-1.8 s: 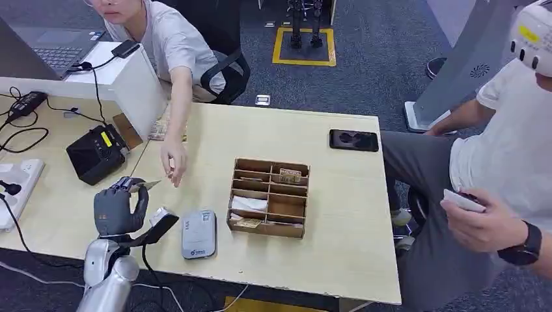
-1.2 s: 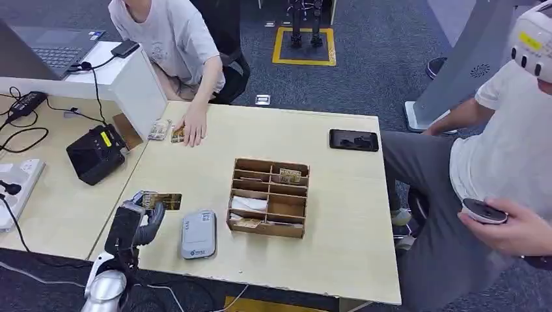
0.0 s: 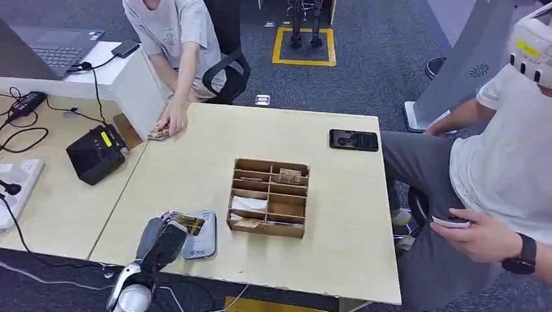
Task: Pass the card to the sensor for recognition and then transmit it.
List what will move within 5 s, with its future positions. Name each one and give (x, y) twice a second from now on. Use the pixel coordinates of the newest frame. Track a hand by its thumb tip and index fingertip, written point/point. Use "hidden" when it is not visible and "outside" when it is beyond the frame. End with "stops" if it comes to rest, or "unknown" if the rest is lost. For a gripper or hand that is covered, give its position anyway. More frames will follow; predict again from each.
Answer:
gold patterned card: (186, 221) (188, 221) (190, 220) (166, 163) (151, 115) (146, 116) (150, 121) (151, 115) (157, 125) stops
left robot hand: (179, 224)/(172, 213) (181, 224)/(175, 213) (182, 224)/(176, 214) (162, 165)/(150, 157) (147, 118)/(142, 110) (141, 119)/(139, 111) (147, 130)/(140, 108) (144, 148)/(120, 99) (206, 202)/(197, 148) (228, 206)/(233, 162) (235, 196)/(248, 158)
seated assistant's right hand (as seen in image): (158, 129)/(170, 134) (157, 120)/(163, 133) (156, 122)/(162, 133) (153, 119)/(159, 134) (153, 106)/(161, 118) (156, 111)/(154, 118) (163, 116)/(160, 122) (161, 108)/(161, 115) (164, 115)/(168, 121) stops
headset operator's hand with wristwatch: (449, 210)/(430, 226) (438, 219)/(421, 234) (479, 178)/(452, 194) (436, 163)/(411, 171) (392, 161)/(372, 166) (391, 164)/(371, 169) (408, 169)/(384, 173) (474, 139)/(456, 142) (496, 128)/(478, 130) (477, 126)/(459, 129) (458, 127)/(439, 131)

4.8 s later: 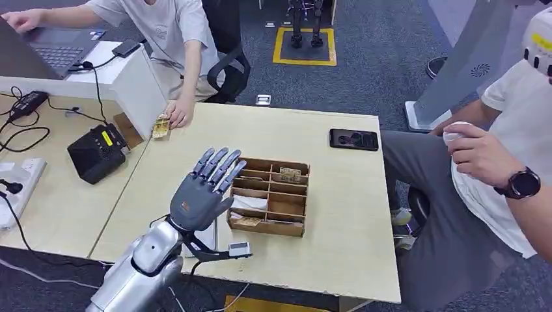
left robot hand: (233, 200)/(244, 163) (238, 190)/(253, 150) (244, 197)/(259, 156) (250, 205)/(266, 162) (251, 203)/(266, 159) (251, 200)/(266, 156) (251, 199)/(265, 155) (248, 200)/(263, 156) (246, 201)/(261, 158) (245, 202)/(261, 158) (241, 201)/(257, 156)
seated assistant's left hand (as seen in image): (19, 31)/(3, 19) (22, 35)/(8, 27) stops
headset operator's hand with wristwatch: (462, 125)/(444, 129) (452, 129)/(432, 134) (453, 125)/(433, 131) (454, 122)/(434, 128) (451, 123)/(431, 128) (448, 124)/(429, 128) (446, 124)/(427, 129) (445, 125)/(426, 131) (446, 125)/(427, 132) (452, 124)/(433, 130) (453, 123)/(434, 130)

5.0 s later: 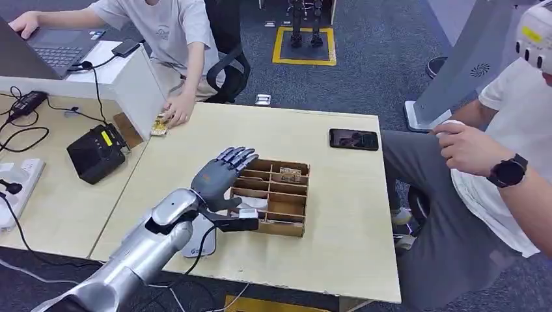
gold patterned card: (251, 180) (251, 180) (251, 180) (251, 180) (251, 180) (251, 180) (251, 180) (250, 181) (245, 182) (221, 144) (161, 4)
brown compartment organizer box: (269, 197) (269, 197) (269, 197) (269, 197) (269, 197) (269, 197) (269, 197) (269, 198) (267, 201) (263, 202) (257, 200)
left robot hand: (241, 201)/(257, 156) (241, 202)/(259, 156) (246, 202)/(263, 156) (245, 200)/(262, 154) (245, 198)/(262, 152) (245, 197)/(262, 151) (248, 196)/(263, 154) (249, 190)/(256, 167) (245, 190)/(250, 174) (218, 148)/(220, 139) (152, 2)/(153, 0)
seated assistant's right hand (as seen in image): (162, 110)/(162, 121) (161, 111)/(162, 121) (162, 111)/(161, 121) (162, 111)/(162, 121) (163, 111)/(163, 121) (163, 111)/(163, 121) (163, 111)/(163, 121) (164, 111)/(165, 121) (167, 111)/(168, 121) (168, 109)/(169, 120) (171, 97)/(173, 112)
seated assistant's left hand (as seen in image): (24, 37)/(10, 28) (24, 37)/(10, 28) (24, 37)/(10, 28) (24, 37)/(10, 28) (24, 37)/(10, 28) (24, 37)/(10, 28) (24, 37)/(10, 28) (41, 41)/(29, 34) (127, 62)/(120, 64) (179, 83)/(175, 90) (171, 83)/(170, 90)
headset operator's hand with wristwatch: (453, 123)/(434, 130) (461, 118)/(442, 125) (452, 123)/(433, 130) (450, 122)/(432, 128) (449, 121)/(430, 127) (448, 122)/(430, 127) (449, 127)/(430, 133) (456, 125)/(439, 130) (513, 76)/(501, 83) (539, 51)/(527, 57) (474, 79)/(449, 90)

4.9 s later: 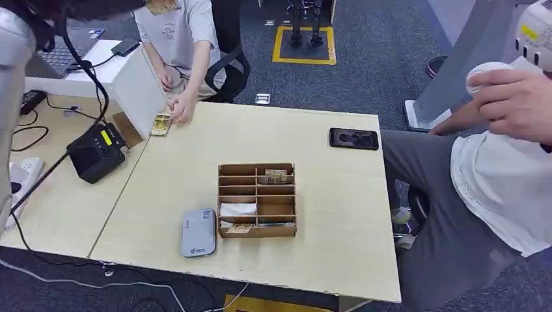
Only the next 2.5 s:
gold patterned card: (161, 4) hidden (176, 72) (176, 80) (179, 89) (160, 112)
left robot hand: (152, 3)/(154, 0) (153, 0)/(152, 0) (178, 76)/(175, 65) (177, 84)/(175, 74) (178, 94)/(179, 77) (109, 142)/(92, 101)
seated assistant's right hand (as seen in image): (169, 105)/(171, 119) (179, 65)/(179, 83) (182, 69)/(179, 75) (183, 79)/(180, 85) (186, 87)/(182, 95) (170, 107)/(170, 114)
headset operator's hand with wristwatch: (495, 70)/(469, 81) (387, 116)/(367, 125) (389, 119)/(367, 128) (391, 133)/(369, 141) (418, 236)/(413, 261) outside

